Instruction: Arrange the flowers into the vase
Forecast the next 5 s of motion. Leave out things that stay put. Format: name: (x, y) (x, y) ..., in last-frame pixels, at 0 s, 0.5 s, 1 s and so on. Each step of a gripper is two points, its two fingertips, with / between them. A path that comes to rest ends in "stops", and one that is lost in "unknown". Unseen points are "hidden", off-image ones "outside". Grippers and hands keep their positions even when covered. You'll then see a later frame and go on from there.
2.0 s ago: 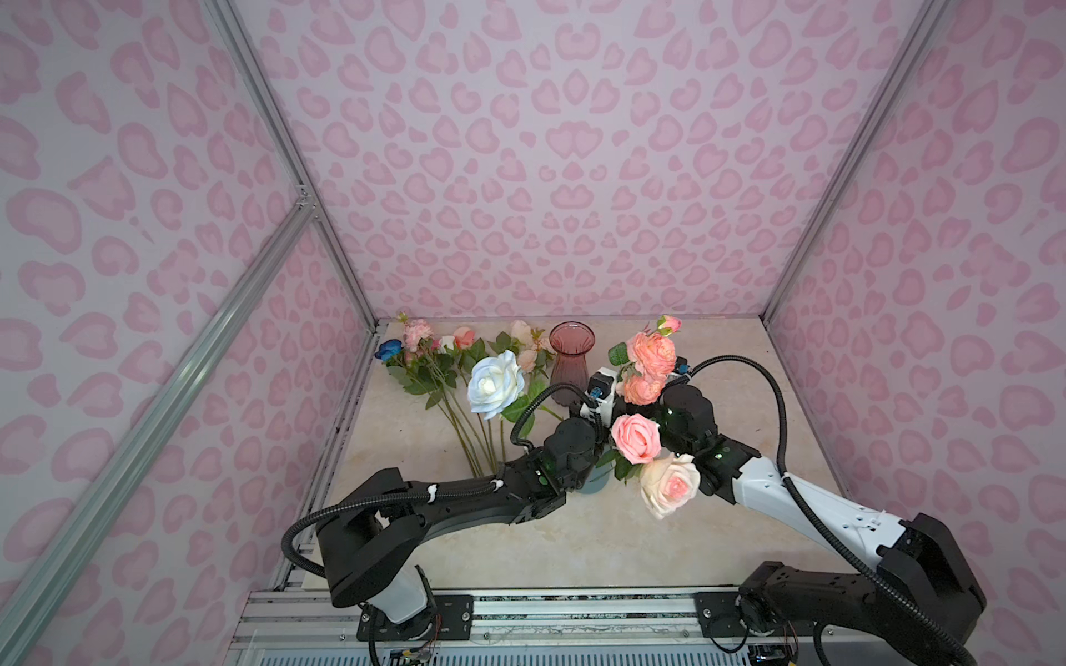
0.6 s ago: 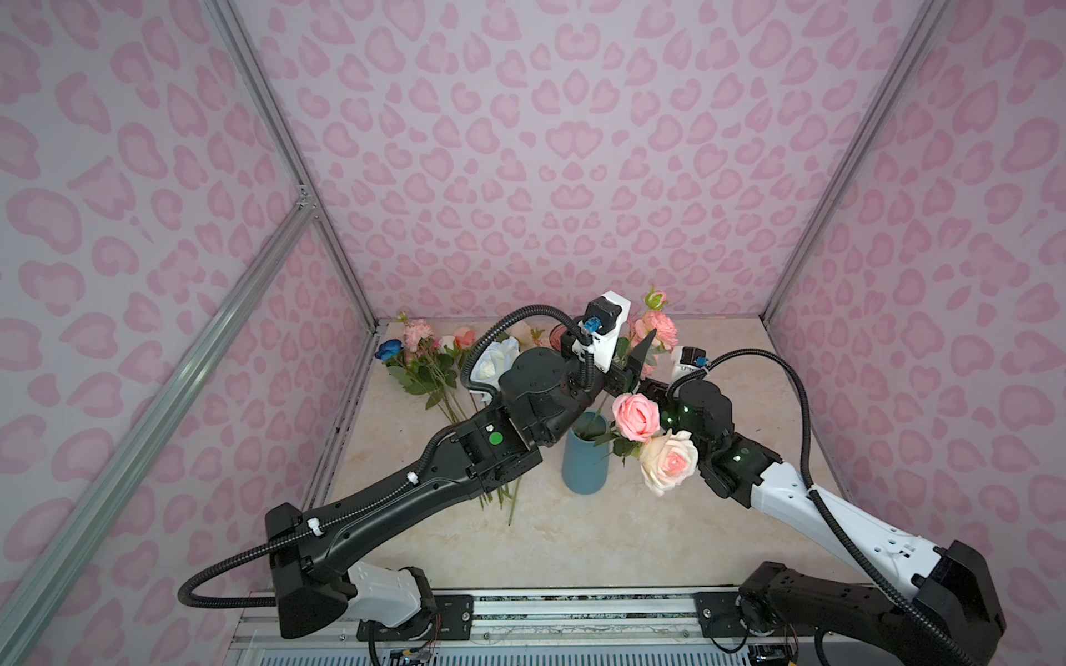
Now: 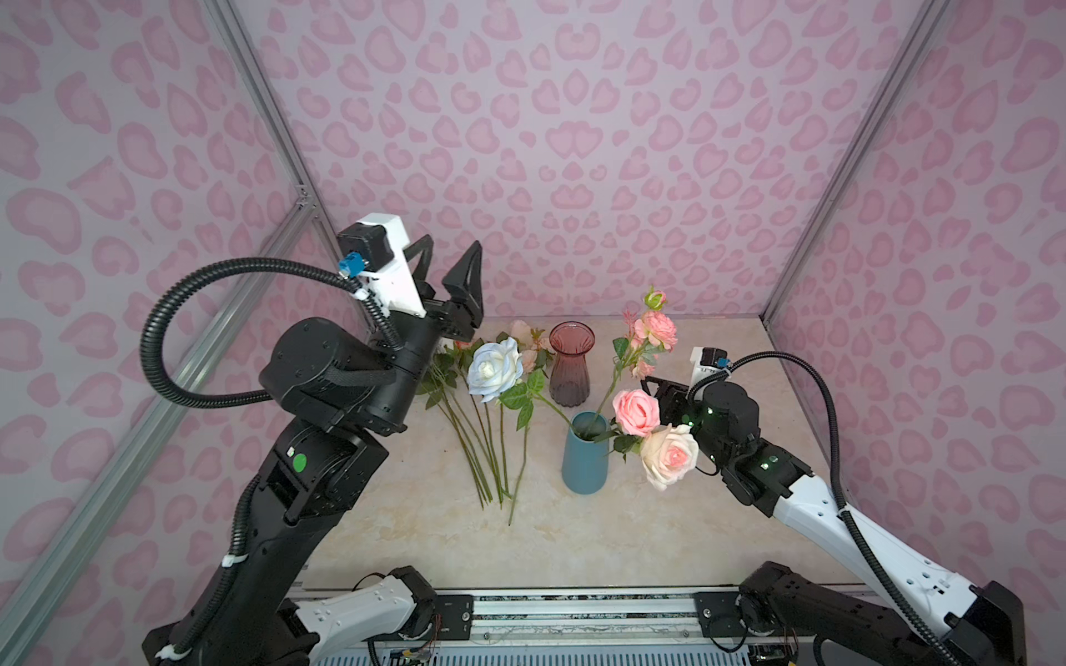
cream rose: (510, 400) (510, 400) (510, 400) (510, 400) (503, 389) (429, 296) (371, 256) (401, 275) (489, 289) (590, 283) (618, 273)
robot's left gripper: (435, 239)/(480, 245) (427, 363)/(450, 353) (490, 361)/(508, 357) (503, 380)/(507, 379) (500, 371)/(502, 371) (412, 270)/(414, 270) (396, 254)/(398, 254) (415, 308)/(417, 309) (525, 331)/(526, 333) (614, 321)/(616, 322) (616, 280)/(618, 281)
robot's right gripper: (644, 378)/(666, 384) (673, 400)/(695, 406) (670, 415)/(692, 422) (668, 415)/(688, 422) (675, 407)/(694, 413) (686, 408)/(705, 414) (691, 409)/(709, 414) (688, 410)/(706, 416) stops

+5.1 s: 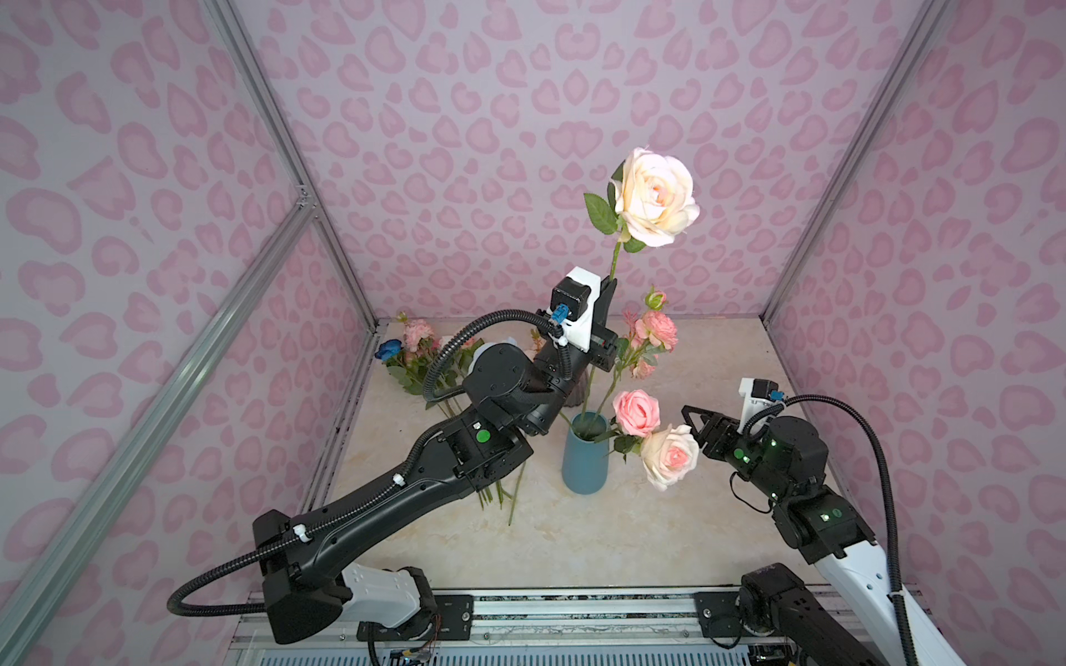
teal ceramic vase: (586, 453) (586, 453) (586, 453) (586, 453) (586, 453) (586, 453) (587, 453) (591, 453) (613, 459) (626, 461) (633, 461)
cream rose: (618, 271) (611, 296) (635, 346) (611, 341) (601, 343) (600, 341) (600, 341) (604, 341) (623, 349) (626, 353) (634, 353)
coral flower spray: (635, 361) (635, 361) (638, 363) (640, 366) (640, 366) (640, 366) (640, 366) (644, 366) (666, 365) (672, 362) (678, 360)
light blue rose: (521, 391) (521, 388) (520, 388) (521, 390) (521, 388) (520, 383) (522, 383) (526, 381) (555, 393) (577, 408) (588, 413)
pink rose: (626, 421) (626, 421) (630, 420) (630, 419) (630, 418) (630, 418) (630, 418) (634, 419) (672, 424) (697, 422) (712, 421)
cream rose with pink centre: (650, 451) (650, 451) (661, 441) (657, 446) (658, 445) (658, 445) (658, 445) (659, 449) (701, 451) (725, 444) (740, 443)
robot's left gripper: (614, 281)/(616, 282) (602, 300)/(611, 303) (586, 303)/(615, 312) (571, 271)/(607, 283) (450, 330)/(485, 333) (473, 453)/(492, 449) (511, 450)/(529, 446) (549, 461)/(565, 460) (569, 470)/(585, 471) (582, 479)/(599, 480) (590, 480)/(606, 481)
robot's right gripper: (684, 408)/(701, 414) (684, 410)/(702, 415) (683, 410)/(701, 416) (681, 405)/(698, 411) (670, 427)/(693, 432) (646, 452)/(666, 459) (640, 447)/(658, 457) (642, 452)/(660, 461) (644, 448)/(663, 457) (681, 454)/(702, 465) (665, 480)/(682, 491)

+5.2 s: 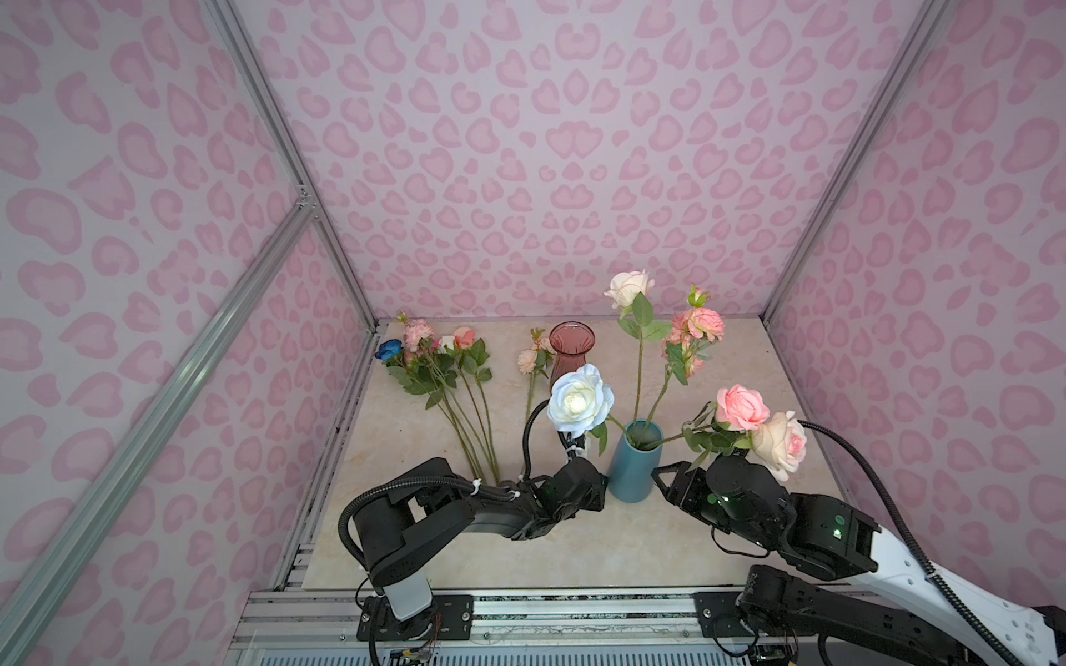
teal ceramic vase: (635, 461) (635, 461) (635, 461) (635, 461) (636, 462) (640, 463) (640, 451) (637, 411) (634, 379) stops
cream rose: (636, 353) (635, 353) (635, 353) (635, 353) (632, 354) (641, 356) (667, 348) (635, 315) (602, 299) stops
coral flower spray: (680, 360) (680, 360) (678, 359) (677, 357) (671, 353) (676, 355) (690, 346) (660, 305) (632, 278) stops
light blue rose: (591, 415) (591, 415) (592, 417) (593, 418) (598, 418) (634, 428) (688, 429) (666, 393) (630, 346) (629, 328) (620, 323)
pink rose: (716, 421) (716, 415) (708, 396) (704, 382) (704, 373) (709, 365) (713, 347) (686, 299) (658, 263) (656, 264) (649, 267)
cream rose with pink centre: (744, 443) (746, 433) (740, 410) (734, 389) (732, 372) (729, 357) (726, 340) (693, 293) (662, 261) stops
robot's left gripper: (592, 479)/(608, 481) (585, 486)/(601, 488) (562, 482)/(580, 484) (552, 477)/(570, 480) (544, 477)/(562, 480) (533, 473)/(553, 477) (527, 473)/(547, 476) (520, 466)/(540, 469) (499, 460)/(521, 463) stops
robot's right gripper: (654, 472)/(672, 483) (657, 439)/(678, 457) (654, 433)/(678, 451) (656, 433)/(677, 448) (655, 438)/(670, 447) (666, 445)/(673, 448) (669, 442)/(674, 443) (666, 390)/(670, 390) (654, 344)/(658, 344) (661, 355)/(664, 354) (651, 350)/(664, 349)

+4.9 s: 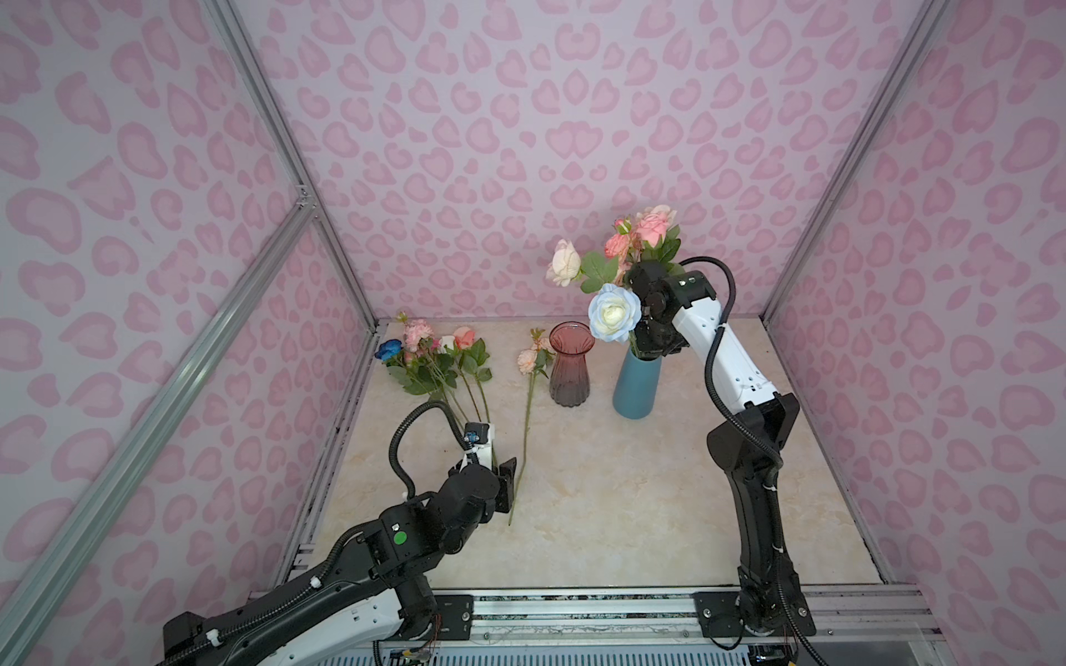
cream rose with pink centre: (655, 261) (666, 266) (685, 261) (686, 270) (688, 280) (703, 291) (728, 304) (734, 313) stops
robot's left gripper: (491, 456)/(515, 460) (495, 451)/(519, 455) (496, 439)/(522, 443) (505, 436)/(530, 440) (511, 436)/(536, 440) (514, 440)/(538, 444) (517, 438)/(542, 442) (524, 423)/(549, 427) (528, 367)/(553, 365) (547, 336)/(570, 333) (548, 336)/(567, 335)
robot's right gripper: (652, 352)/(664, 350) (657, 344)/(673, 342) (671, 342)/(688, 341) (664, 349)/(683, 348) (668, 369)/(690, 366) (668, 392)/(688, 389) (671, 404)/(692, 401) (670, 410)/(696, 406) (676, 441)/(702, 438) (689, 458)/(716, 456) (689, 461)/(714, 459)

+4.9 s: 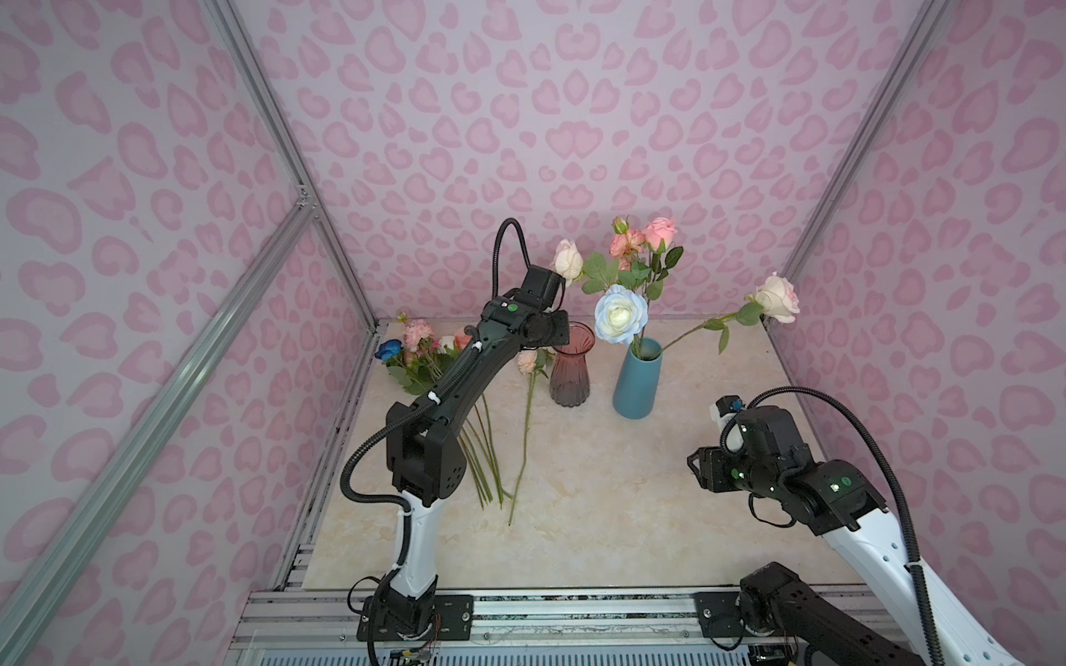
red glass vase: (570, 363) (570, 363) (571, 365) (571, 368) (568, 391) (568, 423) (570, 451) stops
robot's left gripper: (547, 334)/(567, 332) (551, 341)/(563, 341) (558, 343)/(566, 343) (558, 351)/(563, 351) (554, 367)/(558, 366) (554, 415)/(558, 416) (556, 433)/(564, 434) (531, 402)/(558, 405) (473, 370)/(498, 367) (514, 377)/(531, 376) (527, 392)/(531, 392)
robot's right gripper: (689, 461)/(714, 459) (688, 460)/(713, 458) (691, 460)/(715, 458) (693, 459)/(717, 457) (695, 458)/(718, 457) (696, 458)/(718, 457) (691, 460)/(714, 458) (693, 454)/(716, 452) (681, 448)/(705, 447) (668, 438)/(692, 440) (665, 433)/(687, 436)

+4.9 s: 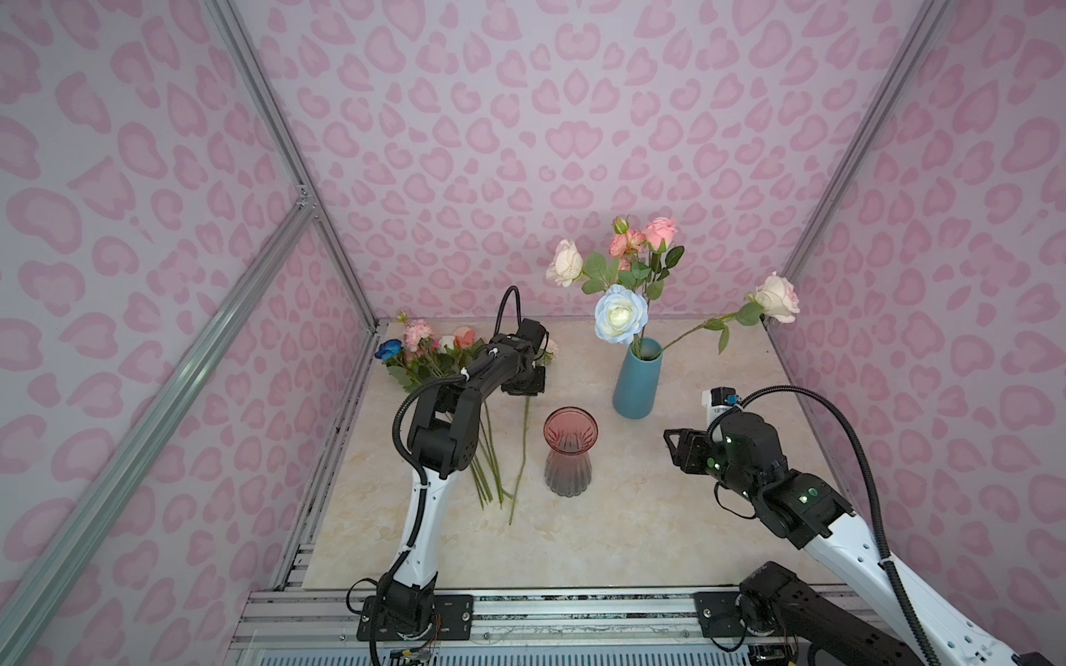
pale peach flower spray: (530, 408) (519, 405) (473, 312) (424, 269) (428, 262) (508, 291) (538, 346) (550, 336) stops
robot's left gripper: (526, 392)/(534, 392) (523, 385)/(524, 385) (489, 321)/(491, 321) (452, 287)/(453, 287) (452, 283)/(453, 283) (533, 310)/(534, 310) (549, 352)/(573, 360) (519, 367)/(563, 380) (445, 418)/(458, 414) (447, 404)/(458, 399) (453, 406)/(460, 403)

